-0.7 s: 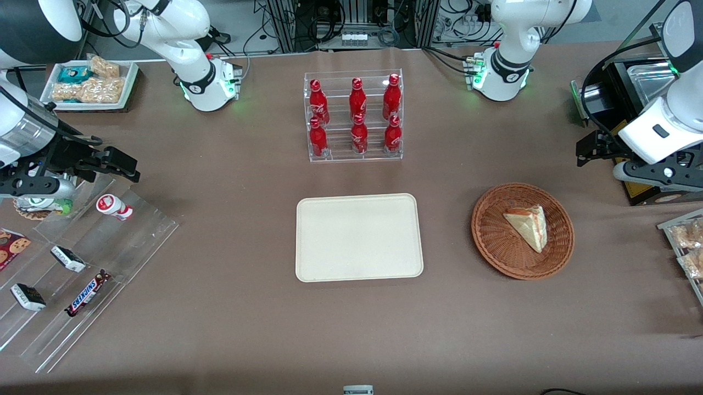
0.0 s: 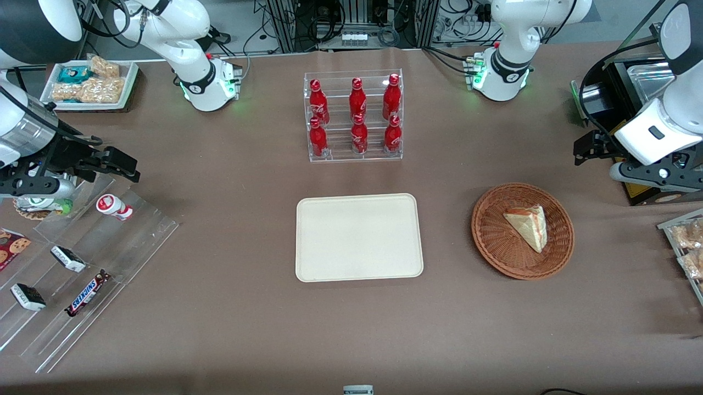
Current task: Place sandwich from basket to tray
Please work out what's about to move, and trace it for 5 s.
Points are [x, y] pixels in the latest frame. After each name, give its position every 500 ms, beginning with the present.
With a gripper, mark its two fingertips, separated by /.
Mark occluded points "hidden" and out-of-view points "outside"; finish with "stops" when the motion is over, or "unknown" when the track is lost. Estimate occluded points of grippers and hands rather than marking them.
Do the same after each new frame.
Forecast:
wrapped triangular sandwich: [529, 226] [529, 226] [529, 226] [529, 226] [529, 226] [518, 226] [462, 237] [391, 248] [367, 243] [365, 241] [362, 239]
gripper: [578, 161]/[624, 168] [556, 179]/[596, 186] [526, 200]/[559, 201] [526, 218]/[551, 203] [523, 228]/[540, 212] [529, 222]/[535, 216] [460, 228]/[465, 226] [381, 229]/[385, 228] [364, 227]/[369, 226] [354, 229]/[377, 226] [398, 216]/[435, 210]

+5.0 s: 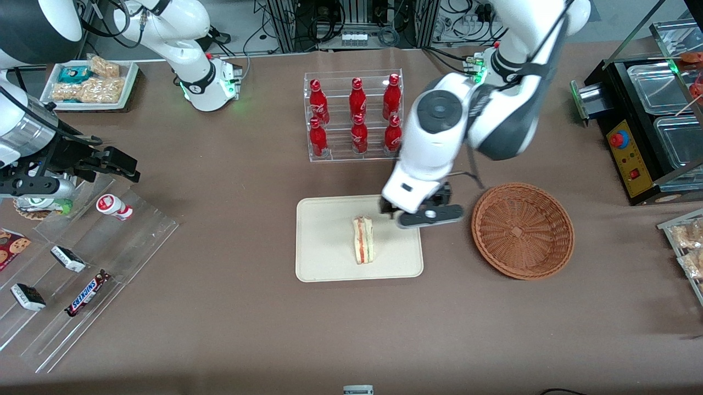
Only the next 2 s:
gripper: [393, 216]/[429, 211] [482, 222]/[520, 214] [547, 201]/[587, 196] [582, 167]/[628, 166] [580, 159]/[626, 160]

